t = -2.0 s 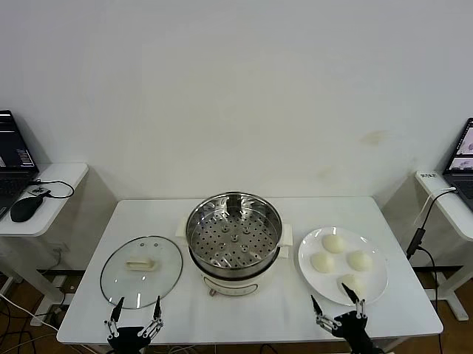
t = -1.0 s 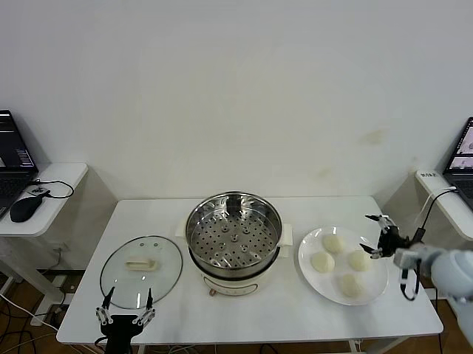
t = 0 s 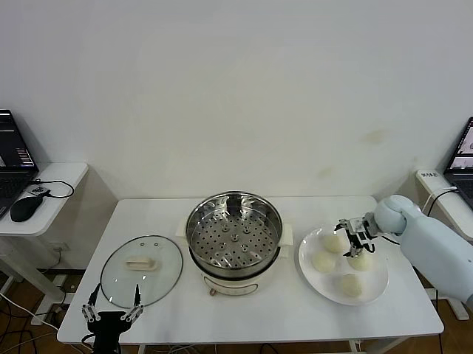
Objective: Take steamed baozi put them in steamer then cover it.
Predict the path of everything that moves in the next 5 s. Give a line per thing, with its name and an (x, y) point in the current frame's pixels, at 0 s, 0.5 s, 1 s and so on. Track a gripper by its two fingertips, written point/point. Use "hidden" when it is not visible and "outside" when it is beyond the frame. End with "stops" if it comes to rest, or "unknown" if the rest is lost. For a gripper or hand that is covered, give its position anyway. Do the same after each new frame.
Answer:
white baozi: (333, 243) (333, 243) (335, 239) (333, 217) (292, 182) (237, 194) (232, 209) (232, 213) stops
robot's left gripper: (99, 285)/(136, 286) (94, 284)/(132, 284) (94, 283)/(132, 283) (97, 280)/(134, 281) (93, 278)/(130, 278) (89, 277)/(128, 276) (89, 276)/(127, 275) (87, 274)/(126, 274) (84, 269)/(123, 269) stops
robot's right gripper: (336, 231)/(343, 255) (334, 236)/(340, 254) (336, 233)/(341, 248) (327, 194)/(332, 211) (264, 170)/(272, 187) (228, 196)/(242, 209) (226, 206)/(242, 214) (222, 203)/(245, 214) (256, 182)/(273, 205) (320, 208)/(331, 236) (338, 241)/(347, 269)

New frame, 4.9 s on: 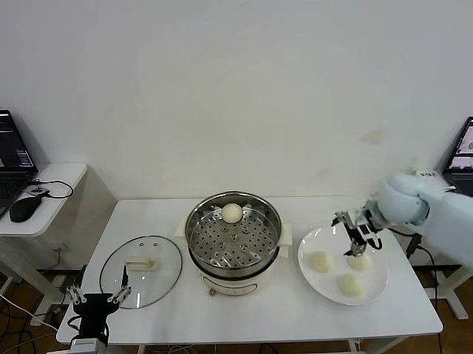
white baozi: (322, 262) (322, 262) (322, 262) (324, 258) (323, 237) (287, 205) (230, 213) (212, 228) (209, 232) stops
robot's left gripper: (85, 266)/(124, 267) (83, 268)/(122, 268) (80, 269)/(120, 269) (81, 269)/(120, 269) (83, 263)/(122, 263) (80, 263)/(119, 263) (73, 264)/(113, 263) (72, 263)/(112, 262) (71, 263)/(111, 261) (76, 264)/(116, 264) (77, 267)/(117, 267)
robot's right gripper: (337, 236)/(347, 264) (332, 249)/(341, 276) (322, 251)/(330, 275) (323, 251)/(329, 269) (325, 216)/(329, 236) (270, 192)/(274, 214) (226, 209)/(229, 229) (213, 220)/(214, 240) (229, 205)/(234, 231) (299, 211)/(311, 239) (351, 250)/(361, 280)

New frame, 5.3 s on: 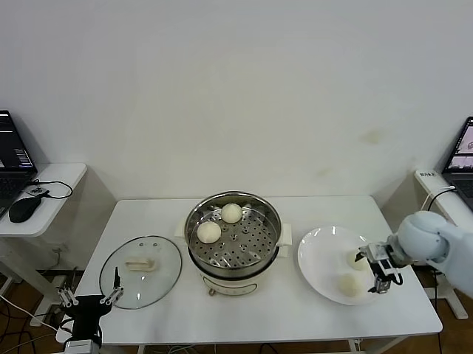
white baozi: (350, 285) (350, 285) (350, 283) (353, 260) (305, 224) (251, 209) (232, 239) (230, 248) stops
robot's left gripper: (75, 269)/(116, 268) (72, 270)/(112, 269) (72, 270)/(112, 269) (73, 269)/(113, 268) (71, 269)/(111, 268) (63, 270)/(104, 267) (61, 272)/(102, 268) (60, 272)/(101, 268) (57, 264)/(99, 262) (65, 264)/(105, 263) (66, 265)/(106, 264)
robot's right gripper: (357, 267)/(368, 296) (350, 272)/(360, 299) (346, 275)/(353, 295) (348, 243)/(353, 263) (301, 191)/(306, 211) (240, 206)/(252, 225) (223, 237)/(240, 250) (222, 240)/(246, 255) (253, 205)/(273, 228) (328, 207)/(338, 234) (361, 236)/(370, 263)

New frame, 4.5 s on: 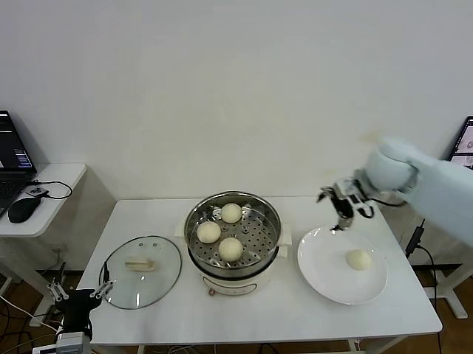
white baozi: (359, 260) (359, 260) (359, 260) (358, 259) (362, 252) (343, 215) (297, 209) (256, 215) (252, 226) stops
robot's right gripper: (328, 207)/(338, 234) (361, 236)/(370, 263) (363, 247)/(370, 272) (358, 249)/(363, 271) (361, 246)/(365, 264) (344, 204)/(346, 224) (284, 186)/(286, 207) (257, 208)/(259, 228) (254, 214)/(256, 237) (259, 200)/(257, 228) (266, 180)/(249, 205)

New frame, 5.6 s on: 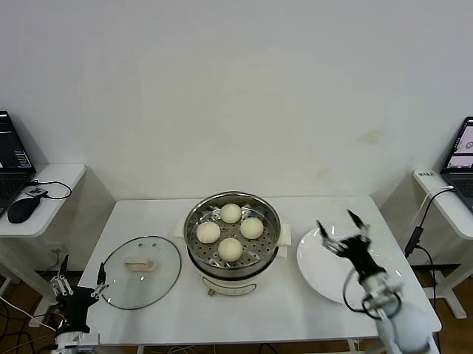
glass lid with cream handle: (141, 272) (141, 272) (141, 272) (141, 272) (141, 272) (139, 272) (134, 266) (128, 252) (123, 238) (163, 232) (201, 225)
robot's left gripper: (67, 256)/(102, 262) (100, 263)/(115, 278) (118, 258)/(125, 274) (127, 247)/(132, 263) (131, 242)/(136, 258) (134, 245)/(136, 253) (128, 246)/(128, 248) (109, 232)/(109, 234) (111, 209)/(112, 211) (149, 202)/(150, 204) (192, 194)/(193, 196)
robot's right gripper: (350, 212)/(321, 221) (398, 254)/(365, 256) (409, 273)/(375, 272) (409, 282)/(375, 280) (407, 285)/(373, 283) (403, 286)/(370, 285) (397, 284)/(363, 284) (388, 279)/(356, 282) (372, 276)/(340, 281) (362, 278)/(332, 283) (358, 280)/(328, 286)

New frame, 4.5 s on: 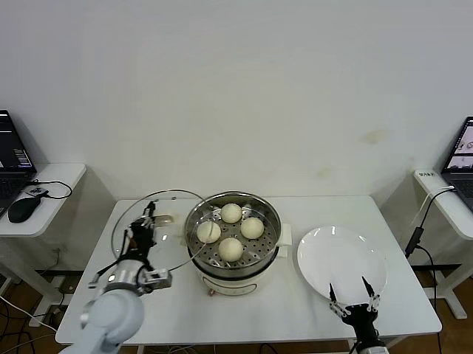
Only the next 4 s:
glass lid with cream handle: (163, 232) (201, 225) (218, 227) (232, 228) stops
robot's left gripper: (149, 202)/(150, 204) (192, 194)/(193, 196) (220, 196)/(220, 198) (227, 199)/(227, 201) (229, 200)/(229, 204) (222, 198)/(226, 214) (186, 217)/(206, 238) (144, 261)/(178, 271) (124, 286)/(159, 286)
robot's right gripper: (362, 278)/(332, 283) (358, 280)/(328, 286) (354, 282)/(325, 288) (352, 284)/(322, 291) (349, 285)/(320, 291) (348, 285)/(319, 292) (349, 285)/(320, 293) (349, 291)/(319, 300) (341, 297)/(312, 307)

